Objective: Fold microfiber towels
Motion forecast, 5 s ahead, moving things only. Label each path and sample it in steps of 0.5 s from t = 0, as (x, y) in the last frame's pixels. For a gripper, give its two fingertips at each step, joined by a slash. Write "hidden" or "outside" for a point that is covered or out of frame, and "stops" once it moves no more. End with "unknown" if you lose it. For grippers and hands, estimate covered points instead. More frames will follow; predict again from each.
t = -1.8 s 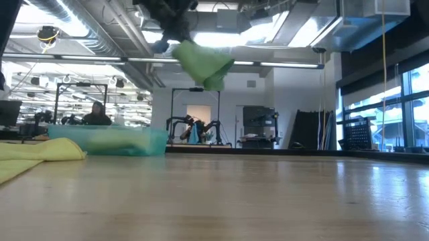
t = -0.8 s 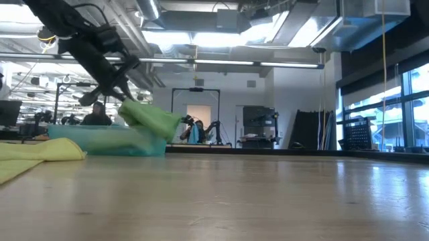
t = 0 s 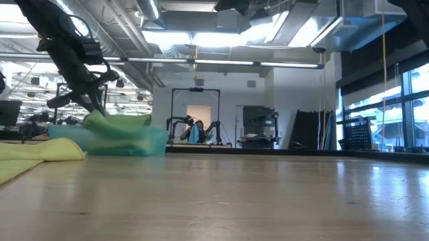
yellow microfiber towel: (30, 155) (30, 155) (30, 155) (30, 155) (30, 155) (30, 155) (30, 155) (36, 150) (75, 132) (122, 111) (112, 94)
robot's left gripper: (103, 117)/(104, 117) (93, 122)/(102, 117) (100, 99)/(109, 94) (96, 83)/(100, 75) (65, 116)/(61, 107) (60, 136)/(57, 130) (63, 146)/(58, 138) (39, 135)/(39, 134) (117, 35)/(117, 35) outside outside
robot's right gripper: outside/(215, 9) outside/(212, 7) outside/(211, 6) outside/(226, 10) outside/(229, 8) outside/(228, 3) outside outside/(231, 0) outside outside outside

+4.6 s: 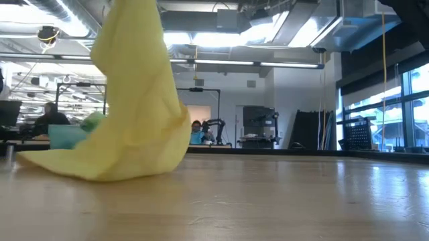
yellow microfiber towel: (131, 107) (107, 91) (82, 75) (66, 61) (65, 50) (72, 52) (68, 52) (77, 53) (97, 80) (123, 85) (159, 80)

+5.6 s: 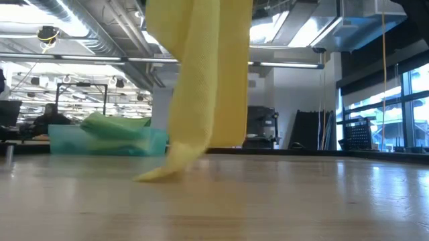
yellow microfiber towel: (205, 70) (232, 79) (223, 79) (225, 79) (227, 79) (228, 79) (225, 82) (209, 95) (194, 87) (208, 79) (218, 80)
robot's left gripper: outside outside (181, 6)/outside outside (180, 24)/(170, 5) (180, 25)/(173, 11) (168, 22)/(168, 22) (164, 32)/(164, 32) (160, 11)/(160, 11) (159, 3)/(159, 3) (169, 15)/(169, 15)
robot's right gripper: outside outside outside outside outside outside outside (241, 4)/(240, 4) (245, 26)/(244, 26) (245, 3)/(245, 4) (252, 14)/(252, 14)

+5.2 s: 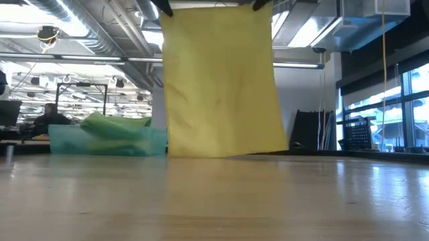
yellow microfiber towel: (222, 82) (234, 76) (244, 90) (245, 119) (244, 144) (246, 157) (247, 165) (248, 167) stops
robot's left gripper: (171, 17)/(171, 17) outside outside (151, 55)/(151, 55) (160, 94)/(160, 94) (163, 126)/(163, 126) (165, 130)/(164, 130) (158, 118)/(156, 117) (147, 98)/(144, 95) (118, 69)/(105, 64) (113, 90)/(90, 83)
robot's right gripper: (254, 12)/(254, 12) outside outside (335, 30)/(334, 32) (332, 111)/(331, 112) (311, 136)/(310, 136) (302, 136)/(297, 140) (320, 136)/(313, 144) (330, 104)/(332, 123) (304, 49)/(304, 75) (346, 33)/(334, 65)

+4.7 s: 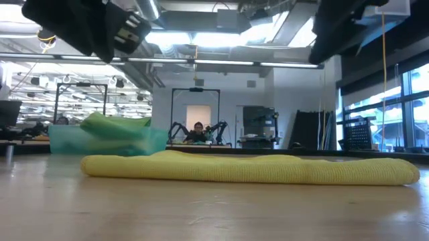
yellow microfiber towel: (248, 169) (248, 169) (247, 169) (247, 169) (247, 169) (247, 170) (249, 168) (248, 158) (245, 145) (244, 142) (244, 141)
robot's left gripper: (109, 59)/(93, 54) (93, 133)/(54, 128) (99, 156)/(56, 159) (100, 169)/(61, 175) (110, 166)/(80, 171) (87, 187)/(59, 191) (77, 175)/(75, 174) (167, 114)/(167, 114) (185, 86)/(185, 85) (189, 75)/(189, 74) (178, 88)/(177, 82)
robot's right gripper: (313, 35)/(310, 64) (375, 39)/(359, 73) (386, 34)/(363, 69) (372, 34)/(354, 68) (317, 33)/(312, 63) (316, 35)/(311, 63) (283, 5)/(276, 38) (236, 37)/(239, 66) (189, 68)/(205, 95) (186, 88)/(193, 101) (194, 102)/(194, 103)

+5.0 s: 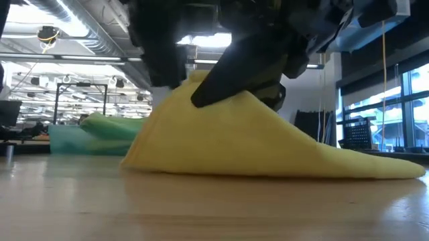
yellow microfiber towel: (244, 141) (249, 134) (256, 130) (257, 122) (257, 115) (257, 115) (258, 113) (261, 109) (259, 99) (249, 92) (221, 79)
robot's left gripper: (178, 88)/(177, 82) (153, 67)/(145, 57) (180, 78)/(166, 58) (166, 106)/(155, 90) (163, 98)/(159, 85) (163, 97)/(157, 84) (177, 103)/(178, 92) (178, 104)/(179, 95) (171, 86)/(171, 86) (183, 59)/(183, 59) (172, 35)/(172, 35)
robot's right gripper: (194, 102)/(194, 103) (211, 91)/(211, 91) (226, 84)/(226, 85) (222, 61)/(223, 62) (226, 50)/(226, 51) (226, 47)/(227, 49) (226, 44)/(226, 46) (231, 34)/(231, 35) (236, 18)/(237, 20) (237, 20)/(237, 21) (220, 7)/(220, 7)

